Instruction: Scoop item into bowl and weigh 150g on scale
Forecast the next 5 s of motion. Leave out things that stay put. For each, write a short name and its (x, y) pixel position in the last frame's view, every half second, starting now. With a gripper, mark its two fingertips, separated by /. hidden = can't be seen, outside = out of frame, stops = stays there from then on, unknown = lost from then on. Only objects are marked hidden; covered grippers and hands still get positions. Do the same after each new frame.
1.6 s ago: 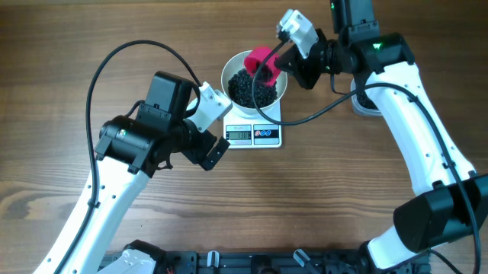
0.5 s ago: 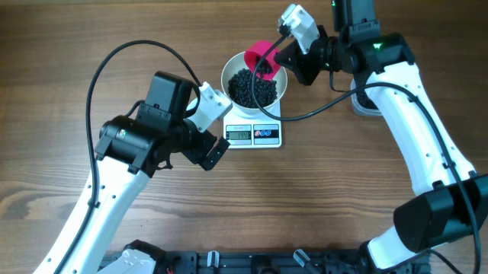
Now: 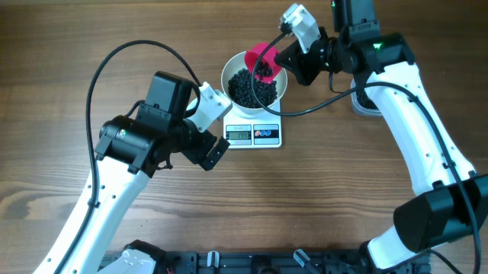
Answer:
pink measuring scoop: (266, 61) (268, 57) (264, 61) (261, 61) (260, 59) (260, 59) (324, 70) (388, 81) (412, 84) (334, 46) (273, 57)
robot's right gripper: (278, 59)/(278, 59) (278, 57)/(278, 57) (277, 53)/(278, 53) (271, 59)/(271, 59) (271, 58)/(271, 58) (271, 57)/(271, 57) (351, 37)/(351, 37) (423, 67)/(424, 67) (413, 64)/(413, 64) (345, 35)/(346, 35) (274, 58)/(275, 58)

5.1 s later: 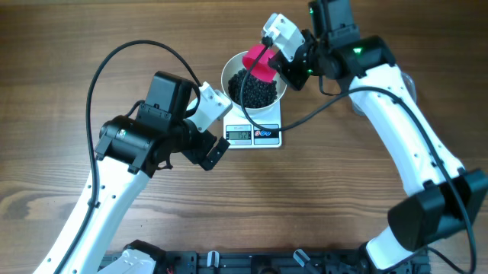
pink measuring scoop: (263, 62) (261, 65) (258, 70) (257, 73) (261, 68) (267, 60) stops
robot's right gripper: (272, 63)/(272, 62) (268, 63)/(268, 63) (265, 71)/(265, 71) (263, 74)/(264, 73) (273, 66)/(274, 66) (278, 58)/(278, 57) (279, 59)/(279, 59) (279, 60)/(279, 59) (277, 61)/(277, 61) (277, 61)/(277, 60) (282, 58)/(283, 58)

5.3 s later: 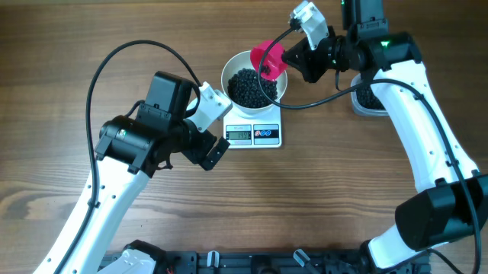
pink measuring scoop: (271, 59) (269, 62) (268, 68) (270, 67) (272, 65) (272, 65) (272, 65) (282, 63) (333, 72) (384, 81) (410, 85)
robot's right gripper: (285, 57)/(285, 56) (283, 59)/(283, 59) (282, 65)/(283, 65) (284, 62)/(284, 62) (285, 67)/(285, 67) (286, 67)/(286, 66) (285, 64)/(286, 63) (285, 60)/(285, 59) (315, 42)/(315, 42) (422, 69)/(422, 69) (403, 68)/(404, 68)

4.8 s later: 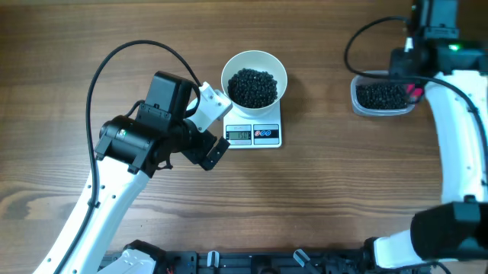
pink measuring scoop: (415, 86) (386, 84) (332, 82) (388, 80) (377, 97) stops
robot's right gripper: (413, 69)/(414, 69) (380, 59)/(381, 59) (343, 79)/(344, 79) (403, 81)/(403, 82) (396, 97)/(405, 122) (391, 79)/(412, 104) (389, 99)/(427, 111) (367, 133)/(412, 132) (357, 138)/(398, 139) stops

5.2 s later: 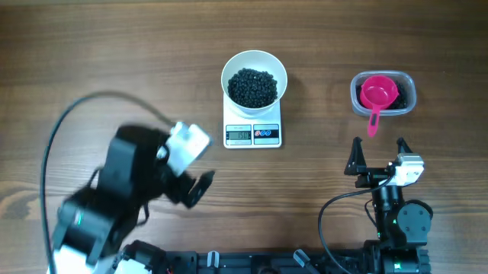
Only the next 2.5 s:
robot's left gripper: (181, 137)/(214, 169) (164, 184)/(199, 208) (144, 135)/(187, 149) (137, 144)/(176, 146) stops

